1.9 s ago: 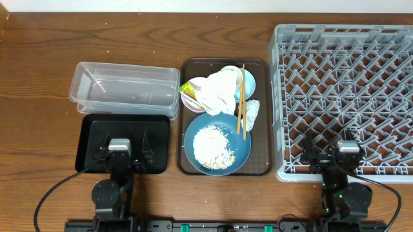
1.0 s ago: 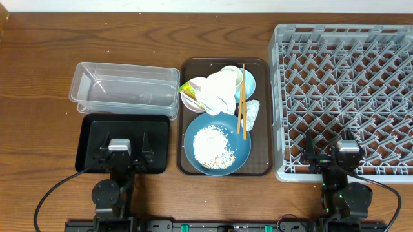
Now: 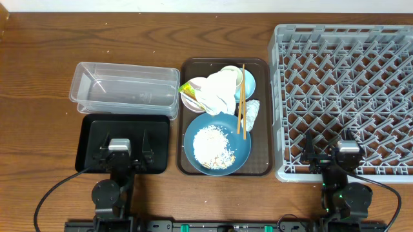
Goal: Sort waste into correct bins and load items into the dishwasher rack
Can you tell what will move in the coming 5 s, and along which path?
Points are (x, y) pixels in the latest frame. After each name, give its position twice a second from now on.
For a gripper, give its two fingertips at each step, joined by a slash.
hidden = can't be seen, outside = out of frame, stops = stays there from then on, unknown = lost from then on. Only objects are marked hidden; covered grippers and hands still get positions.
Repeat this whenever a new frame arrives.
yellow-green snack wrapper: (192, 95) (192, 95) (192, 95) (192, 95) (192, 95) (192, 95) (192, 95) (192, 95) hidden (199, 105) (197, 104)
robot's left gripper: (111, 132)/(145, 131) (111, 132)/(145, 131) (111, 132)/(145, 131) (121, 134)/(154, 137) (108, 139)/(146, 136) (157, 105)/(158, 105) (173, 104)/(188, 98) (185, 102)/(198, 95) (188, 104)/(199, 98) (192, 100)/(194, 99) (192, 96)/(193, 96)

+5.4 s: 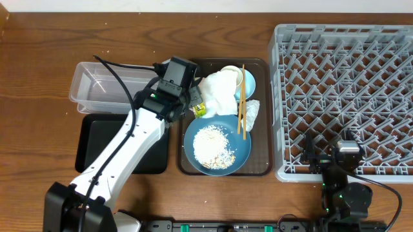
yellow-green snack wrapper: (196, 103) (169, 100) (152, 97) (157, 98) (157, 99) hidden (154, 99) stops
robot's left gripper: (186, 94)/(187, 94) (158, 86)/(158, 86) (140, 88)/(141, 87) (135, 94)/(149, 86) (170, 95)/(185, 89) (199, 99)/(216, 97) (204, 103)/(216, 103) (211, 97)/(211, 97) (202, 89)/(222, 88) (203, 100)/(222, 99) (203, 101)/(221, 101)

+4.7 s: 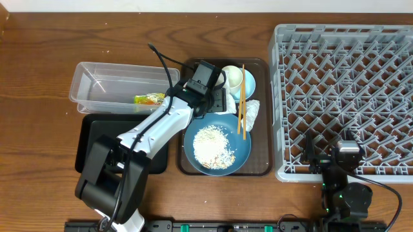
large crumpled white napkin: (217, 94) (218, 93) (218, 94) (217, 94) (206, 84) hidden (154, 87) stops
robot's left gripper: (203, 100)/(222, 99) (202, 105)/(219, 104) (203, 107)/(216, 106) (208, 109)/(210, 109) (193, 81)/(194, 81) (149, 83)/(150, 82) (142, 89)/(158, 84) (170, 85)/(170, 85) (226, 107)/(232, 107) (229, 111)/(239, 112) (230, 110)/(240, 112)

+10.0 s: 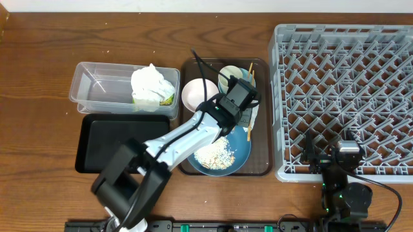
wooden chopstick: (244, 97) (251, 83) (277, 83) (286, 84) (291, 89) (294, 91) (292, 87) hidden hidden hidden hidden
robot's left gripper: (238, 108)/(240, 108) (246, 95)/(248, 95) (281, 98)/(282, 98) (287, 97)/(288, 97) (288, 102)/(291, 101) (290, 95)/(292, 94) (290, 93)/(293, 92) (289, 97)/(301, 93) (269, 100)/(283, 102) (253, 109)/(267, 112) (248, 107)/(261, 111)

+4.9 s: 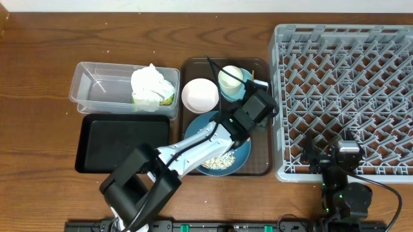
wooden chopstick: (251, 106) (251, 106) (251, 106) (253, 101) (257, 90) (271, 87) (284, 90) (286, 92) (286, 93) (287, 104) (288, 107)
robot's left gripper: (249, 106)/(262, 109) (248, 109)/(257, 111) (248, 108)/(253, 109) (250, 108)/(251, 109) (253, 98)/(254, 99) (269, 89)/(270, 89) (284, 93)/(284, 93) (285, 95)/(286, 95) (286, 95)/(287, 94) (282, 97)/(293, 92) (271, 98)/(283, 98)

